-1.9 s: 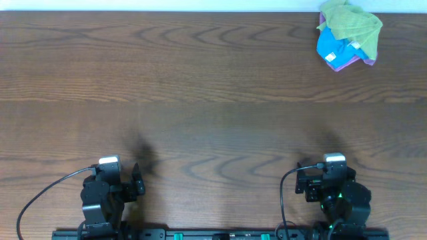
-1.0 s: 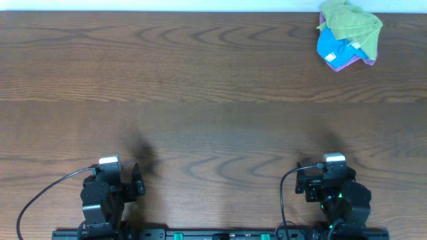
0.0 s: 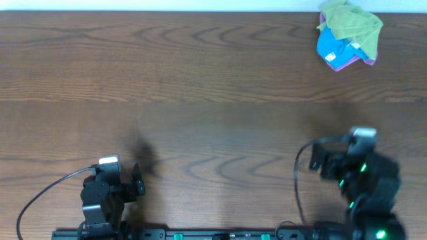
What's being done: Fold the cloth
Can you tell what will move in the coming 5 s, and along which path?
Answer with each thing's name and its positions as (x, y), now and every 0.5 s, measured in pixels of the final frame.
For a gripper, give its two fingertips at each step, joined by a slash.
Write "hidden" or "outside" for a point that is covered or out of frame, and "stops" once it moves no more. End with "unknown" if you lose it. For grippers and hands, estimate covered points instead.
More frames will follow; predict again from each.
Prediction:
green cloth: (355, 27) (355, 27) (355, 27) (355, 27) (355, 27) (355, 27) (355, 27) (355, 27) (354, 27) (351, 28) (322, 43)
robot's right gripper: (317, 135)/(356, 139) (338, 59)/(377, 67) (348, 35)/(384, 44) (353, 14)/(388, 21) (343, 19)/(374, 26) (348, 29)/(361, 33) (362, 19)/(368, 21) (347, 21)/(375, 27) (347, 27)/(361, 30) (350, 35)/(350, 35) (345, 12)/(345, 12)

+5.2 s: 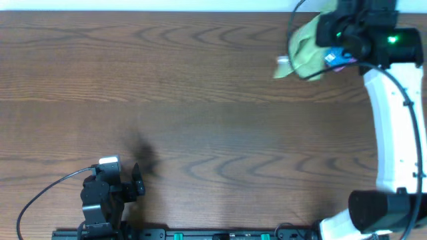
green cloth: (307, 51) (249, 110) (231, 132) (236, 117) (247, 91) (247, 91) (247, 91) (247, 91) (247, 91) (247, 91) (250, 96)
robot's left gripper: (104, 169)/(137, 165) (104, 169)/(137, 165) (104, 169)/(137, 165) (104, 170)/(137, 164) (106, 171)/(136, 163) (115, 172)/(142, 162) (116, 172)/(143, 162) (116, 172)/(143, 162) (116, 172)/(143, 162) (116, 172)/(143, 162) (120, 173)/(144, 160)
robot's right gripper: (320, 28)/(320, 28) (252, 91)/(252, 91) (243, 130)/(243, 130) (257, 79)/(259, 79) (273, 73)/(308, 70) (222, 101)/(250, 95) (214, 111)/(239, 110) (216, 112)/(237, 112) (224, 113)/(232, 113) (236, 111)/(236, 111) (271, 114)/(271, 114)

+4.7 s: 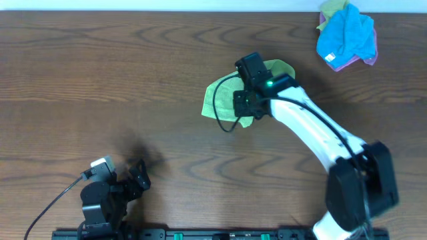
green cloth: (247, 91) (252, 99) (271, 109) (276, 106) (281, 104) (284, 103) (284, 103) (284, 103) (278, 100) (263, 94) (254, 90)
robot's left gripper: (116, 172)/(143, 161) (127, 173)/(150, 161) (130, 172)/(152, 161) (133, 173)/(152, 160) (134, 173)/(153, 161) (156, 174)/(170, 160) (182, 153)/(205, 141) stops
robot's right gripper: (246, 107)/(246, 107) (295, 115)/(295, 115) (315, 119)/(315, 119) (323, 92)/(325, 92) (318, 96)/(345, 103) (284, 114)/(311, 116) (268, 105)/(292, 107) (254, 99)/(272, 104) (242, 88)/(242, 88) (204, 69)/(216, 70) (200, 64)/(228, 66)

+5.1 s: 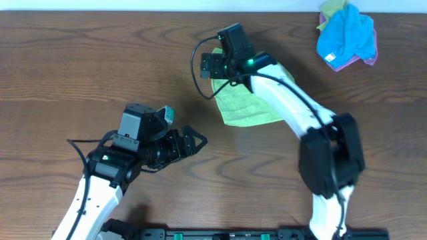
green cloth: (254, 90) (254, 90) (254, 90) (254, 90) (254, 90) (254, 90) (250, 93) (246, 96) (245, 98) (244, 100) (240, 104)
robot's left gripper: (184, 151)/(207, 140) (192, 139)/(211, 122) (214, 134)/(231, 117) (219, 133)/(235, 116) (219, 121)/(235, 104) (234, 120)/(244, 109) (222, 114)/(223, 114) (206, 117)/(206, 117) (206, 120)/(206, 120) (206, 121)/(206, 120) (205, 125)/(206, 125)
robot's right gripper: (204, 66)/(234, 69) (278, 71)/(310, 82) (304, 73)/(335, 89) (304, 75)/(335, 88) (301, 78)/(332, 90) (300, 80)/(332, 92) (292, 110)/(322, 121) (277, 134)/(300, 148) (272, 138)/(291, 151) (267, 131)/(285, 143) (271, 138)/(273, 139)

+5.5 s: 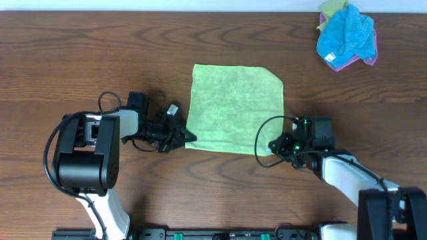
green cloth: (236, 109) (231, 122) (231, 124) (231, 126) (231, 127) (231, 127) (231, 128) (232, 128) (232, 124) (232, 112) (232, 107)
robot's left gripper: (195, 141)/(196, 140) (190, 156)/(191, 156) (180, 168)/(181, 168) (171, 172)/(184, 170) (173, 160)/(193, 157) (186, 163)/(201, 157) (200, 169)/(204, 167) (199, 173)/(199, 173) (194, 152)/(195, 152) (194, 126)/(195, 126) (194, 108)/(195, 108)
robot's right gripper: (270, 146)/(270, 146) (271, 158)/(271, 158) (268, 158)/(268, 158) (268, 157)/(268, 157) (267, 156)/(267, 156) (267, 157)/(267, 157) (267, 157)/(267, 157) (270, 162)/(270, 162) (274, 142)/(274, 142) (273, 126)/(273, 126) (271, 103)/(271, 103)

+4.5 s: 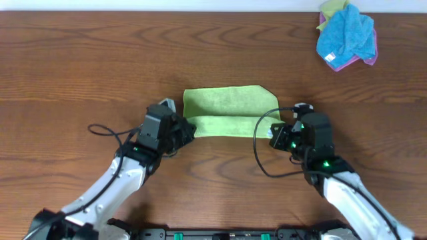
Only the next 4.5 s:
robot's left gripper: (194, 126)/(195, 126) (194, 108)/(195, 108) (193, 102)/(194, 102) (193, 102)/(193, 102) (186, 101)/(191, 98) (181, 89)/(191, 86) (198, 86)/(198, 86) (195, 99)/(196, 99) (194, 102)/(195, 102) (194, 102)/(195, 102)
robot's right gripper: (273, 126)/(273, 126) (271, 103)/(271, 103) (268, 96)/(268, 96) (268, 95)/(268, 95) (259, 92)/(285, 97) (264, 91)/(290, 101) (258, 109)/(279, 128) (262, 109)/(280, 131) (263, 109)/(281, 131) (261, 106)/(278, 127)

